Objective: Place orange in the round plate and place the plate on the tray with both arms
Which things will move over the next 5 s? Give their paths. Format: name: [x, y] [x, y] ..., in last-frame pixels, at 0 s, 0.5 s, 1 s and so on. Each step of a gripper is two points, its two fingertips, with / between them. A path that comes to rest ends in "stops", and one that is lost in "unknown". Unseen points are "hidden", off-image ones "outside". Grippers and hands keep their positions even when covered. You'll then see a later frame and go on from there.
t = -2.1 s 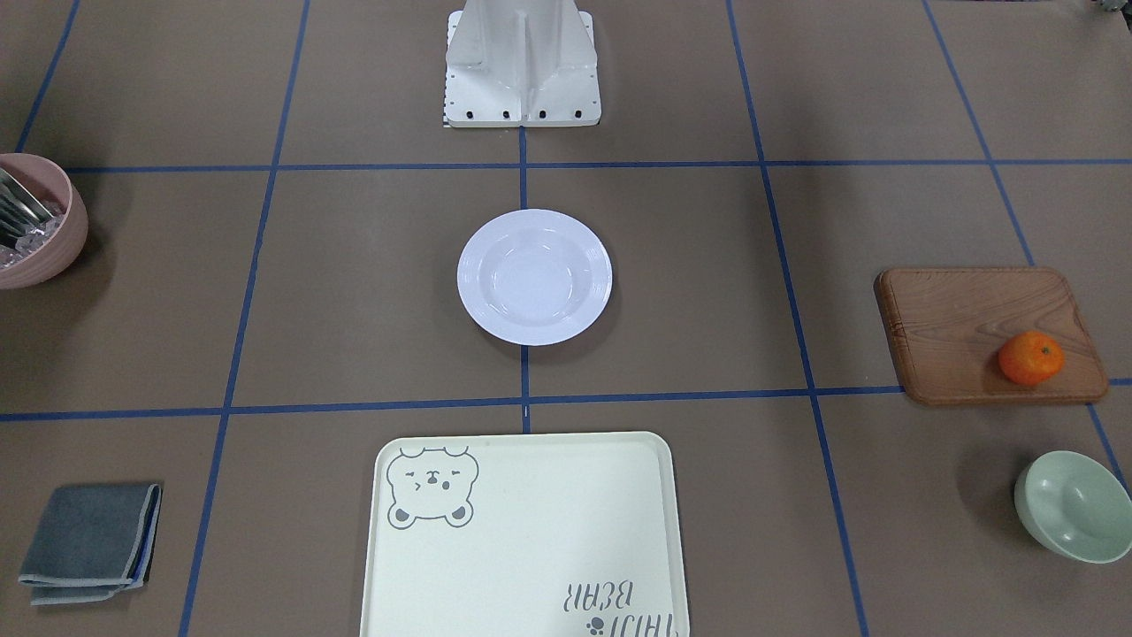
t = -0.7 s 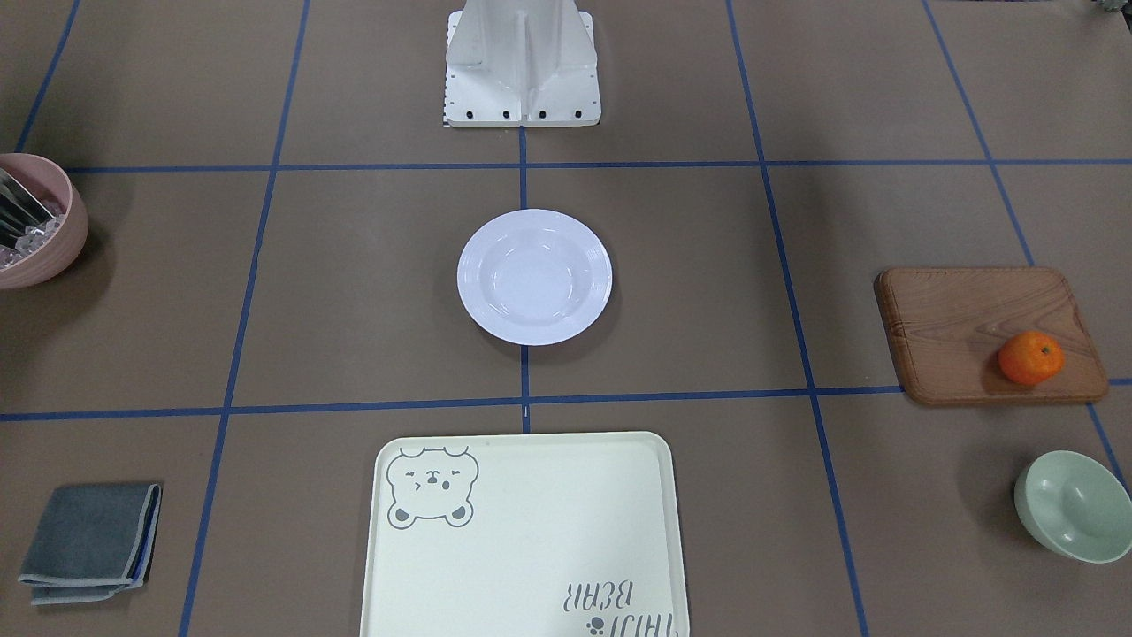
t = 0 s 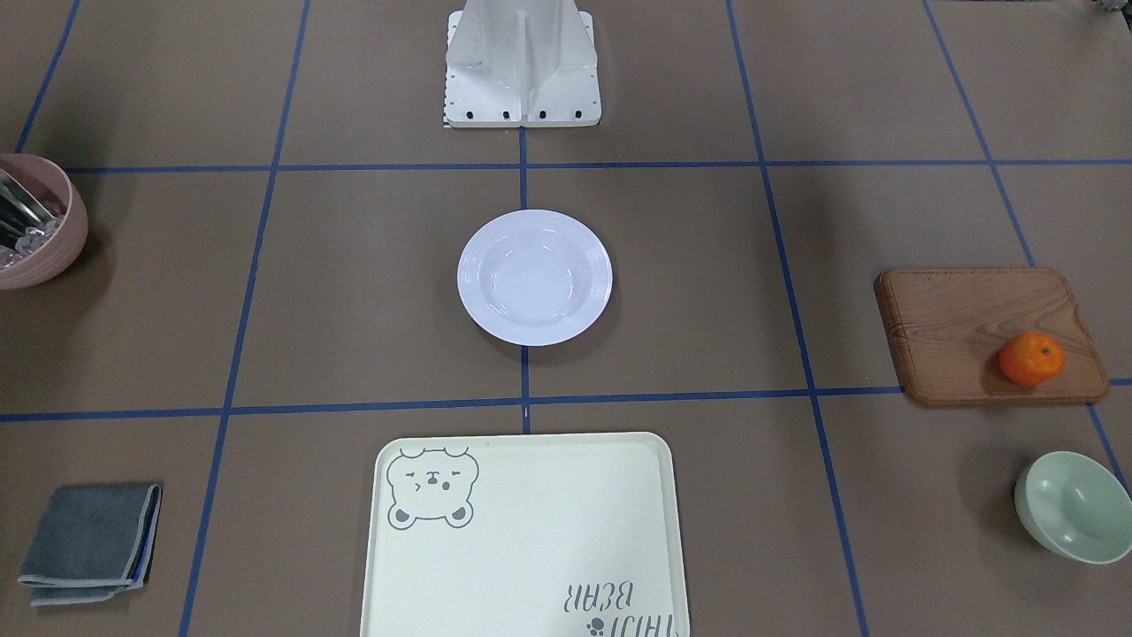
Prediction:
orange: [1029, 357] [1029, 357] [1029, 357] [1029, 357] [1029, 357] [977, 340] [924, 322] [803, 300] [654, 276] [587, 273] [540, 271]
robot's left gripper: outside outside/[1084, 322] [1087, 366]/[1021, 352] [1060, 366]/[997, 352] [1047, 368]/[986, 355] [1023, 370]/[975, 357] [975, 346]/[926, 334] [775, 306]/[727, 299] [603, 271]/[554, 270] [564, 272]/[518, 275] [562, 268]/[502, 269]
robot's right gripper: outside [27, 292]/outside [125, 301]/[48, 297] [136, 301]/[60, 297] [138, 301]/[62, 297] [140, 301]/[63, 297] [175, 295]/[99, 301] [270, 277]/[199, 298] [335, 272]/[266, 286] [381, 259]/[316, 267] [395, 249]/[331, 258]

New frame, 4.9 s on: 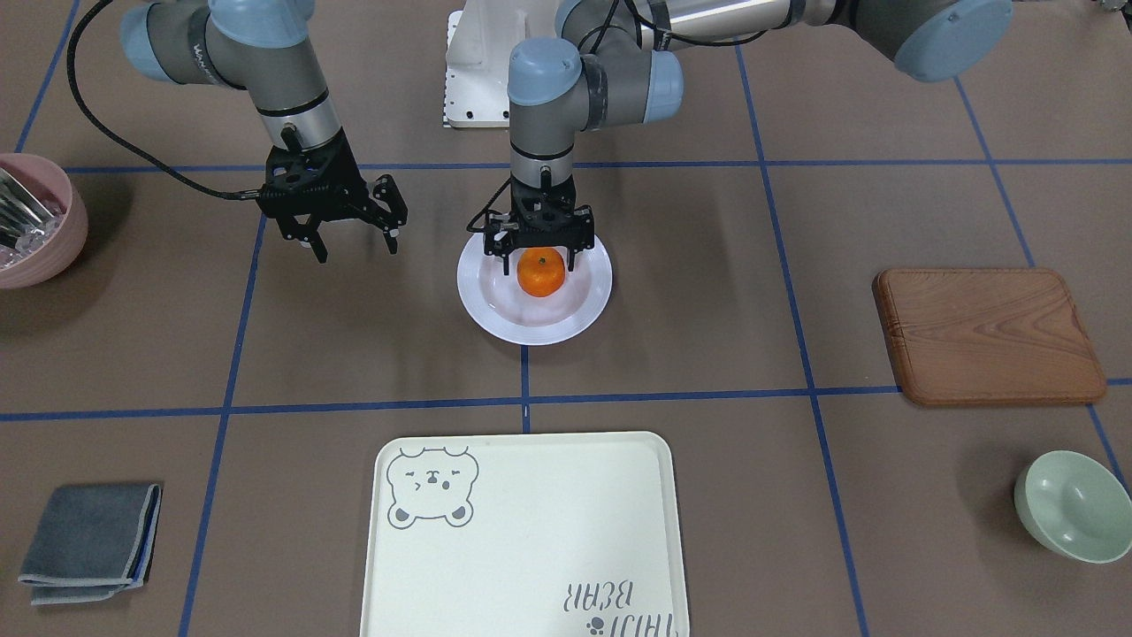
robot's left gripper: [564, 272]/[510, 274] [631, 281]/[565, 275] [906, 343]/[830, 320] outside outside outside stops
robot's right gripper: [392, 252]/[328, 260] [418, 240]/[356, 245] [456, 222]/[402, 219] [469, 220]/[423, 212] [483, 231]/[441, 220] [498, 242]/[458, 230] [495, 246]/[467, 237] [500, 247]/[474, 239] [500, 247]/[482, 242] [499, 248]/[484, 244] [503, 234]/[495, 233]

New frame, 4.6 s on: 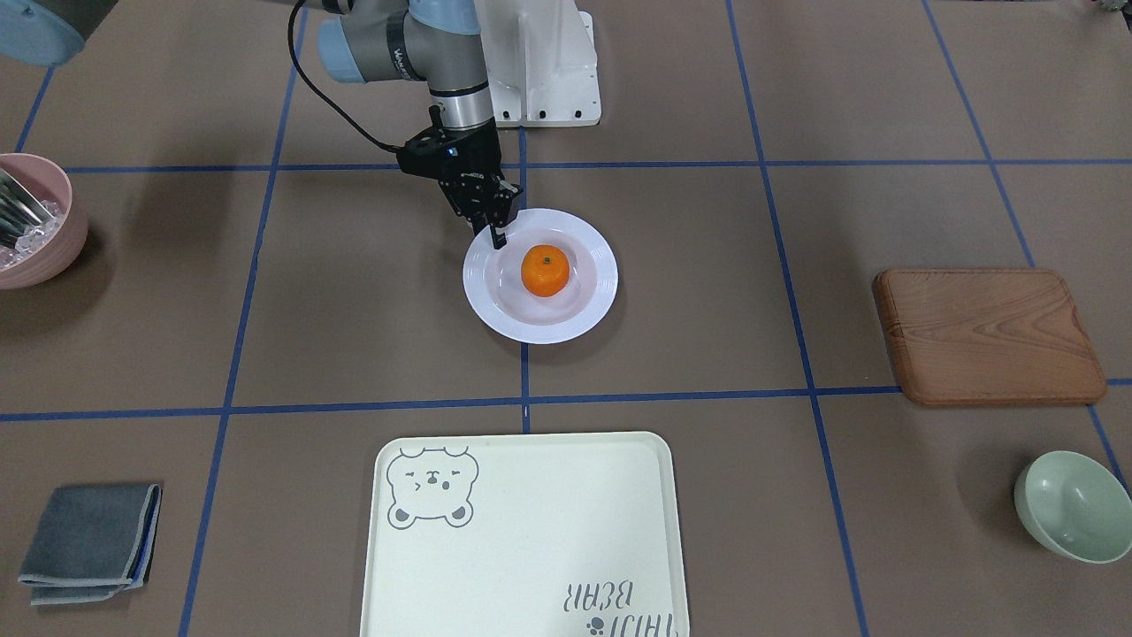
orange: [545, 269] [558, 278] [567, 285] [567, 286] [570, 280] [574, 275] [570, 292] [546, 366] [530, 441] [536, 516] [541, 591]
white round plate: [540, 276] [543, 275] [545, 274] [545, 273] [548, 267] [551, 260] [547, 275] [522, 345] [507, 415] [518, 488] [529, 561]
robot's right gripper: [500, 247]/[485, 243] [503, 233]/[496, 231] [499, 233]/[495, 233] [502, 231]/[500, 231] [505, 229]/[502, 229] [507, 221]/[505, 221] [510, 213]/[508, 213] [478, 254]/[477, 254] [462, 374]/[461, 373] [474, 469]/[474, 467] [502, 489]/[502, 487]

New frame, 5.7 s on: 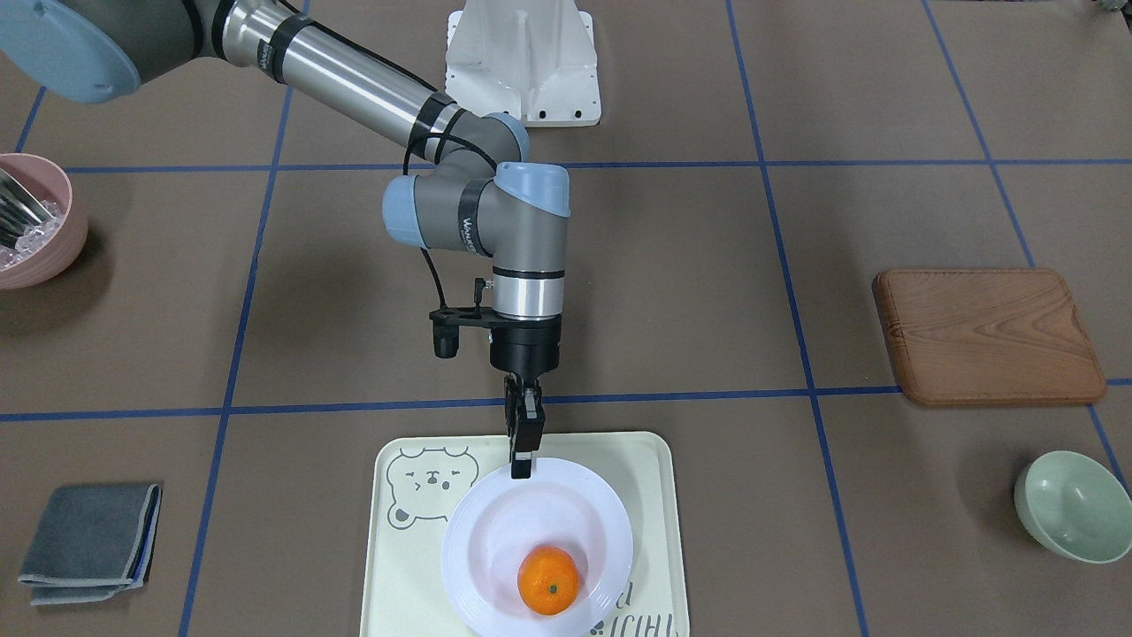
robot's right gripper: [528, 465]/[521, 452] [532, 400]/[506, 378] [491, 366]/[442, 342] [366, 357]/[295, 345] [138, 349]/[43, 356] outside outside outside outside outside outside

